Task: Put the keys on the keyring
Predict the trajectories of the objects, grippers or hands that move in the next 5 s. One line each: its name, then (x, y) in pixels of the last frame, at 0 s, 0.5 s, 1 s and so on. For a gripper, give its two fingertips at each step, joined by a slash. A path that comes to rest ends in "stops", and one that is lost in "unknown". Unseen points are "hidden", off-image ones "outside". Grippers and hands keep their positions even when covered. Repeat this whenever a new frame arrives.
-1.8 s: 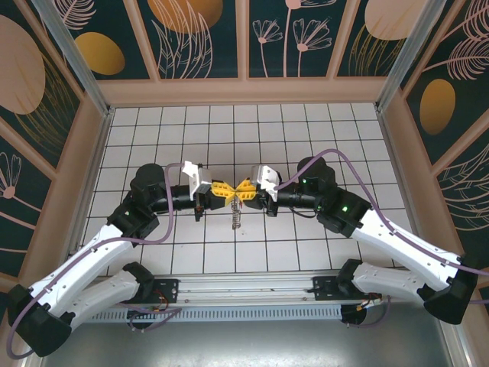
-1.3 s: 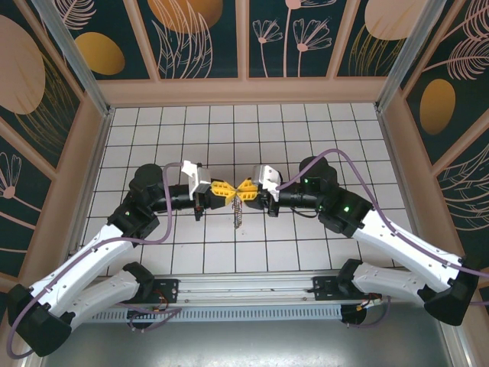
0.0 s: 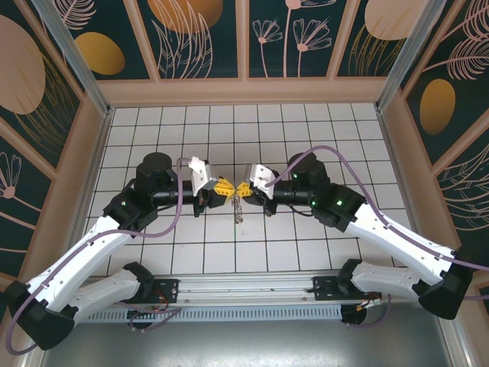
robot's right gripper: (239, 191)/(239, 191) (238, 193)/(238, 193) (238, 194)/(238, 194) (239, 191)/(239, 191) (243, 189)/(244, 186) (249, 196)/(251, 187) (247, 200)/(249, 191) (245, 198)/(247, 189) (243, 198)/(244, 191) (242, 196)/(242, 196) (237, 195)/(237, 195)

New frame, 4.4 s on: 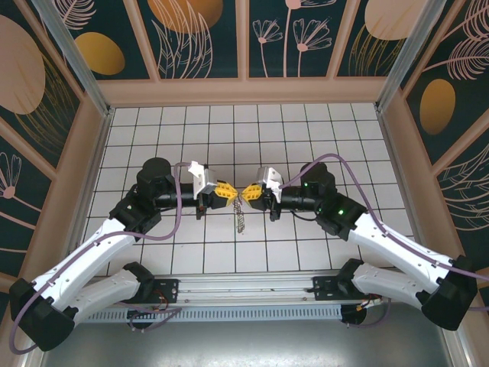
metal keyring holder with rings: (238, 213) (228, 209) (224, 212) (221, 213) (221, 211) (221, 211) (222, 212) (225, 211) (229, 210) stops
robot's right gripper: (243, 195)/(243, 195) (238, 196)/(238, 196) (235, 196)/(235, 196) (234, 196)/(234, 196) (234, 197)/(234, 197) (231, 201)/(231, 201) (244, 196)/(247, 185) (239, 198)/(241, 188) (238, 196)/(238, 196) stops

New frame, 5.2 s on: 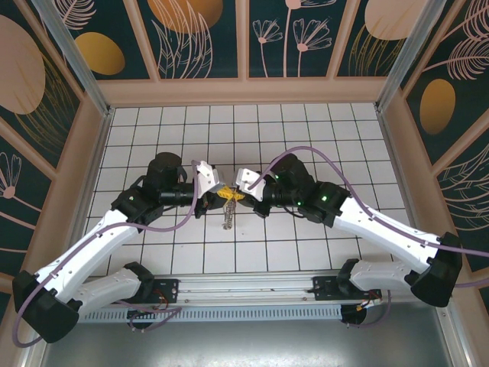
metal keyring holder with rings: (228, 211) (230, 213) (228, 212) (226, 210) (228, 210) (232, 211) (233, 211) (234, 209) (237, 203) (240, 195) (240, 194)
key with red tag: (234, 203) (234, 204) (235, 204) (236, 201) (239, 197) (242, 193) (243, 188) hidden hidden hidden hidden
robot's right gripper: (236, 195)/(236, 195) (235, 198)/(237, 191) (238, 208)/(240, 196) (233, 210)/(234, 198) (234, 201)/(235, 200) (240, 195)/(240, 195) (239, 188)/(239, 187) (241, 185)/(241, 185) (243, 183)/(243, 183) (247, 174)/(248, 173) (249, 172)/(249, 171)

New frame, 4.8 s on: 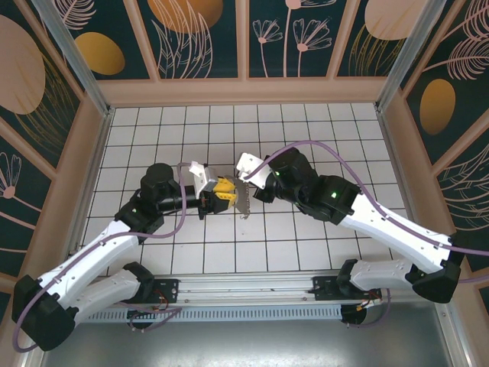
metal keyring holder with rings: (238, 196) (242, 190) (232, 181) (245, 188) (254, 198) (252, 209) (251, 218) stops
robot's left gripper: (234, 187)/(237, 196) (228, 191)/(232, 199) (221, 189)/(227, 198) (215, 181)/(223, 189) (219, 179)/(227, 186) (219, 179)/(227, 186) (221, 178)/(229, 186) (209, 170)/(231, 183) (155, 176)/(184, 172) (130, 178)/(158, 168) (121, 176)/(149, 167)
robot's right gripper: (248, 172)/(248, 171) (249, 173)/(250, 173) (236, 168)/(237, 167) (249, 180)/(249, 180) (270, 209)/(270, 209) (274, 220)/(276, 219) (282, 217)/(289, 217) (276, 197)/(301, 194) (311, 172)/(339, 172) (328, 175)/(354, 178) (327, 171)/(353, 173)

